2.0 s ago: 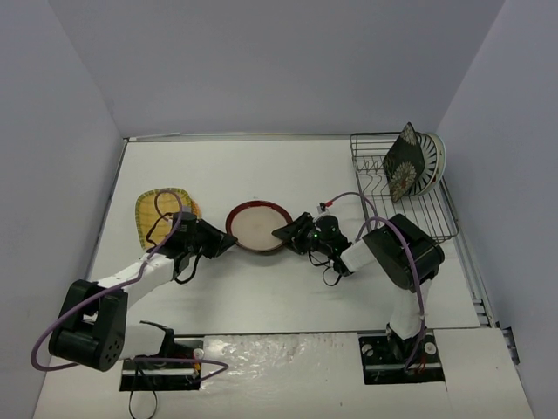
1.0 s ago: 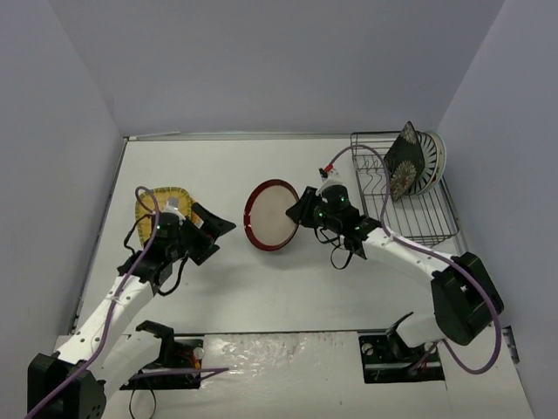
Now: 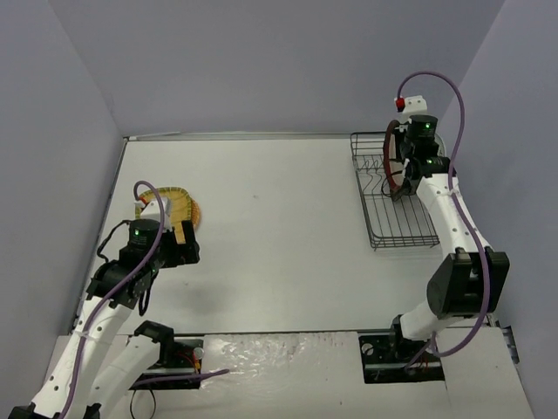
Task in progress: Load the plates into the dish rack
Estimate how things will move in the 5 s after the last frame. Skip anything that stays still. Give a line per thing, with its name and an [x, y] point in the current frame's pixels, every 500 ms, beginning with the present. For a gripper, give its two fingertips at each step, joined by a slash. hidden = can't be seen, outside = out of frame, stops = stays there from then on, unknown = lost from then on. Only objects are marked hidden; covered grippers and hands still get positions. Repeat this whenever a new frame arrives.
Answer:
yellow woven bamboo tray: [164, 217] [164, 217] [164, 217] [164, 217] [164, 217] [164, 217] [164, 217] [164, 217] [164, 217] [175, 210] [193, 198]
round orange wicker plate: [173, 215] [173, 215] [173, 215] [173, 215] [173, 215] [173, 215] [173, 215] [173, 215] [174, 215] [183, 213] [197, 211]
robot's left gripper: [163, 249]/[197, 246] [160, 248]/[195, 245] [160, 248]/[194, 244] [160, 248]/[195, 244] [159, 248]/[194, 244] [159, 248]/[194, 244] [159, 242]/[193, 234] [123, 220]/[153, 203] [129, 227]/[153, 217] [154, 214]/[160, 212] [182, 208]/[184, 207]
robot's right gripper: [405, 147]/[412, 146] [403, 144]/[409, 143] [406, 142]/[413, 140] [411, 142]/[417, 141] [404, 150]/[410, 149] [395, 156]/[410, 154] [390, 121]/[425, 121] [324, 175]/[349, 173] [307, 182]/[328, 176] [305, 182]/[325, 176] [303, 184]/[323, 178]

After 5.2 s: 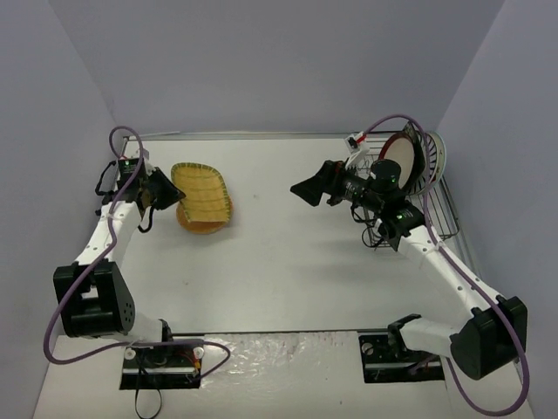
yellow woven bamboo tray: [201, 193] [221, 175] [239, 171] [254, 174] [296, 171] [384, 143] [388, 153] [385, 158] [381, 164] [380, 167] [380, 168]
robot's left gripper: [183, 197]/[185, 195] [200, 183]/[202, 181] [217, 179]/[219, 178] [222, 186]/[223, 184] [196, 210]/[220, 198] [152, 241]/[187, 232] [147, 244]/[182, 237] [146, 244]/[181, 237] [145, 244]/[181, 237] [150, 244]/[185, 236] [167, 237]/[194, 222]
robot's right gripper: [292, 188]/[311, 183] [266, 180]/[286, 179] [257, 175]/[274, 174] [266, 172]/[267, 172] [315, 163]/[317, 162] [408, 129]/[411, 129] [404, 137]/[406, 136] [400, 144]/[403, 144] [392, 154]/[394, 154] [383, 162]/[407, 158] [361, 129]/[392, 130]

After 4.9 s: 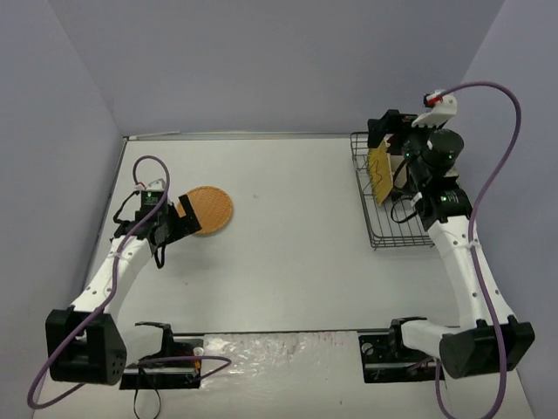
round orange wicker plate: [206, 210] [206, 210] [208, 209] [212, 206] [217, 203] [229, 203] [243, 198] [304, 174] [366, 146] [371, 154] [372, 152]
robot's left gripper: [168, 239]/[197, 226] [179, 230]/[194, 214] [187, 222]/[192, 213] [191, 221]/[192, 219] [193, 208]/[194, 207] [202, 210]/[203, 209] [206, 218]/[207, 216] [164, 229]/[191, 215] [151, 247]/[182, 236] stops
robot's right gripper: [371, 121]/[404, 122] [325, 176]/[343, 176] [320, 179]/[337, 176] [294, 195]/[313, 191] [258, 204]/[277, 205] [243, 204]/[260, 206] [254, 204]/[256, 204] [338, 164]/[341, 164] [384, 151]/[387, 151] [384, 157]/[387, 157] [384, 151]/[386, 151]

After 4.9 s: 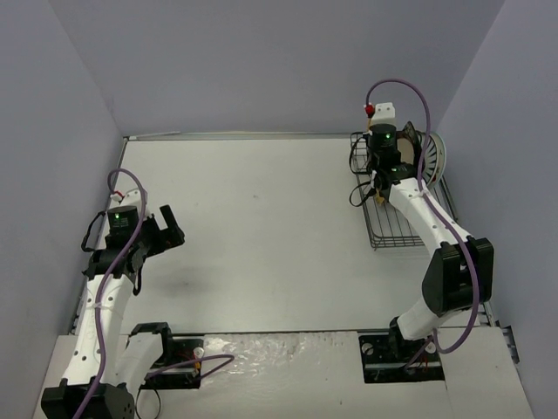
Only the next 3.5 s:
round orange wicker plate: [373, 150] [362, 165] stops
robot's left gripper: [150, 244]/[182, 233] [150, 244]/[182, 233] [151, 244]/[183, 234] [146, 232]/[179, 222] [103, 206]/[148, 198] [102, 226]/[147, 221] [96, 232]/[142, 224] [109, 225]/[152, 217]
robot's right gripper: [384, 149]/[387, 149] [375, 169]/[378, 169] [365, 175]/[382, 175] [373, 147]/[410, 151] [425, 160]/[473, 167] [436, 178]/[487, 185] [444, 192]/[495, 198] [437, 200]/[487, 205]

